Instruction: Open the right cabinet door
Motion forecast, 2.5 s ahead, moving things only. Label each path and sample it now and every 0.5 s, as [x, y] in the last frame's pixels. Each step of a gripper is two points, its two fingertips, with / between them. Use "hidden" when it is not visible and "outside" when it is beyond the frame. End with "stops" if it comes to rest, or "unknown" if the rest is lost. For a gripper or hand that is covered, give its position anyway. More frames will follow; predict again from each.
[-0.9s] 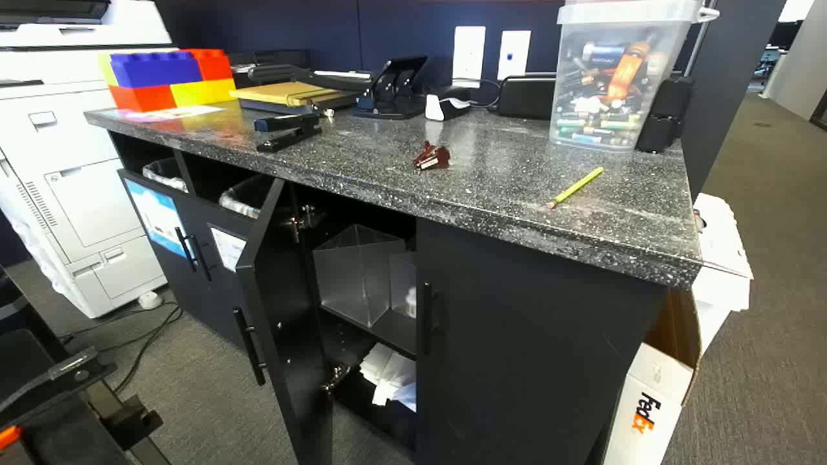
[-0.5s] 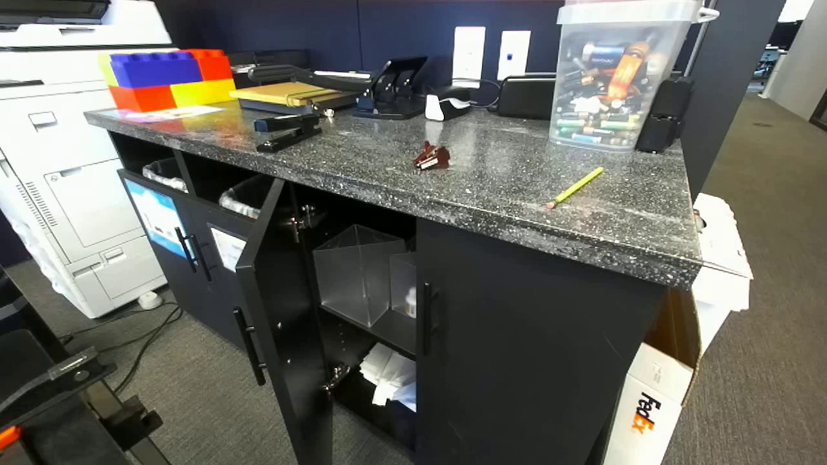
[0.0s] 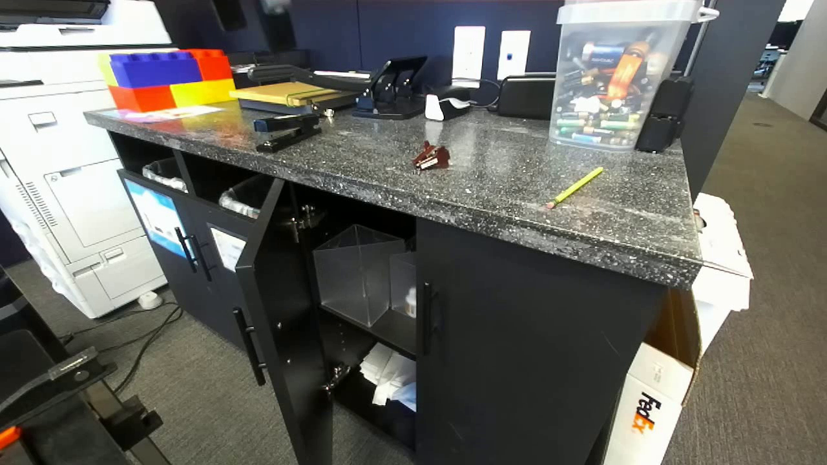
gripper: [284, 51]/[240, 32] [417, 227]/[366, 197] [446, 324]/[396, 292] [452, 345]/[404, 314] [435, 332]/[406, 312] [440, 311]/[432, 306]

